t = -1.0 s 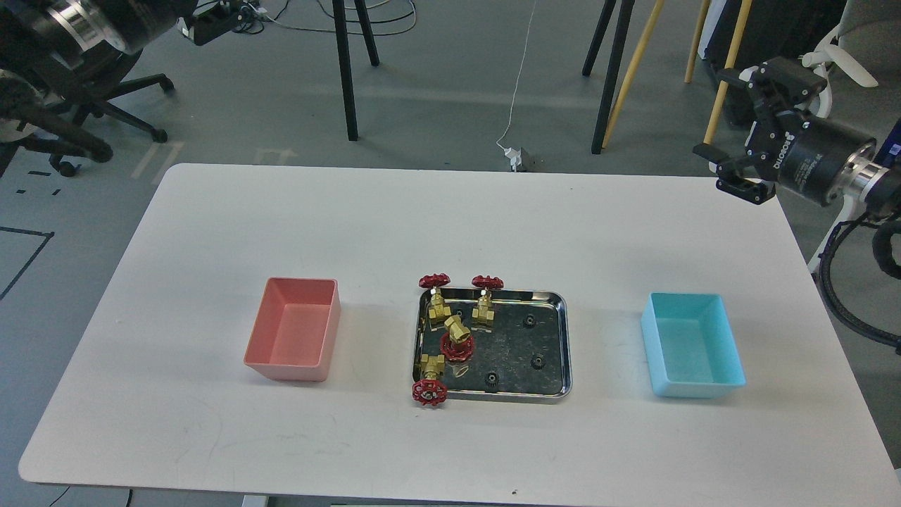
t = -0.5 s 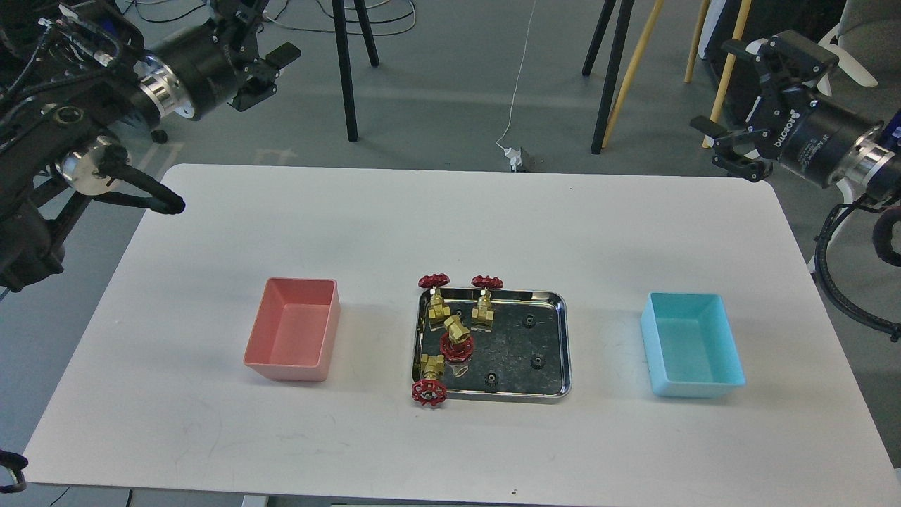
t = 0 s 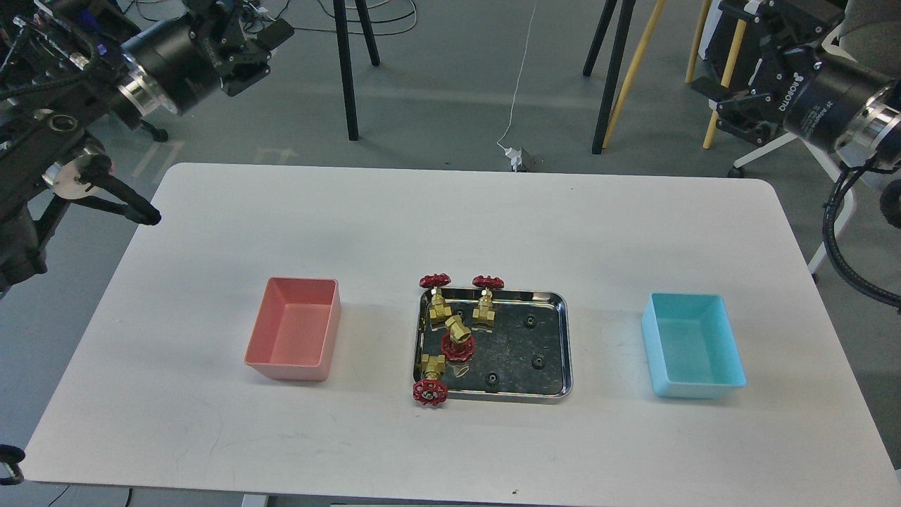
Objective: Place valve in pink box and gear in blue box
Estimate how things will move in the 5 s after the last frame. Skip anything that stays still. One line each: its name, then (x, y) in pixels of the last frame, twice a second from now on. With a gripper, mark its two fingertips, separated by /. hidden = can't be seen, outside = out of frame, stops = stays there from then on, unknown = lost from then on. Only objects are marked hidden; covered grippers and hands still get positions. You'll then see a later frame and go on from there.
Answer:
brass valve with red handwheel: (456, 338) (456, 338) (456, 338) (456, 338) (456, 338) (457, 337) (452, 325) (373, 275) (296, 294) (303, 319) (318, 327)
robot's left gripper: outside/(291, 43) (465, 166)/(430, 167) (471, 305)/(438, 255) (497, 318)/(461, 277) (488, 344)/(454, 305) (477, 338)/(455, 313) (462, 318)/(457, 313) (388, 255)/(381, 249) (299, 277)/(291, 272) (314, 300)/(279, 280) (279, 186)/(236, 187)
robot's right gripper: (720, 4)/(695, 77) outside/(688, 18) outside outside/(673, 33) outside/(665, 36) outside/(663, 37) outside/(661, 43) outside/(649, 46) outside/(648, 44) outside/(640, 40) (575, 26)/(593, 82)

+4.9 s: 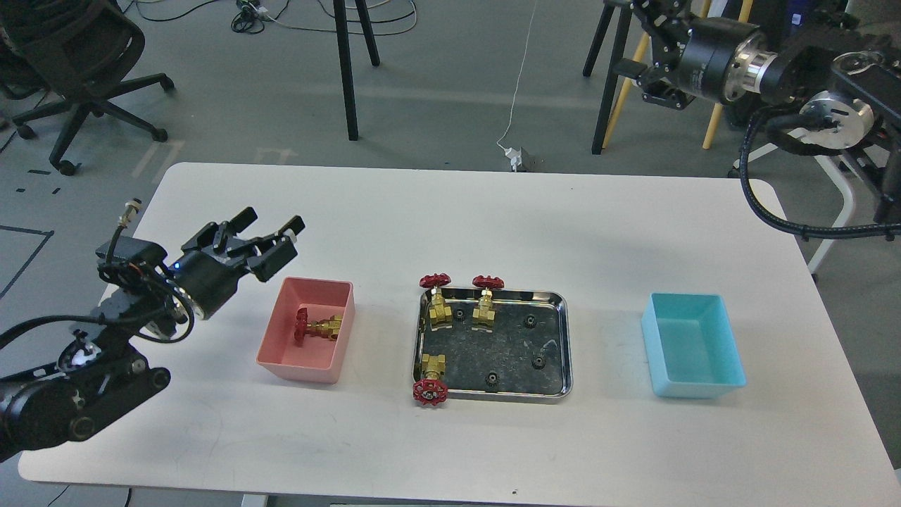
small black gear: (538, 362) (538, 362) (538, 362) hidden hidden (532, 382) (524, 382) (582, 371) (657, 358) hidden hidden
robot's left gripper: (294, 237)/(249, 228) outside outside outside outside outside outside outside outside outside outside
robot's right gripper: outside/(613, 61) (513, 234)/(554, 230) (528, 365)/(559, 328) (520, 378)/(548, 341) (525, 379)/(544, 349) (524, 375)/(534, 358) (526, 369)/(531, 361) (539, 291)/(545, 286) (693, 331)/(701, 327) (671, 337)/(714, 325) (651, 74)/(672, 117)

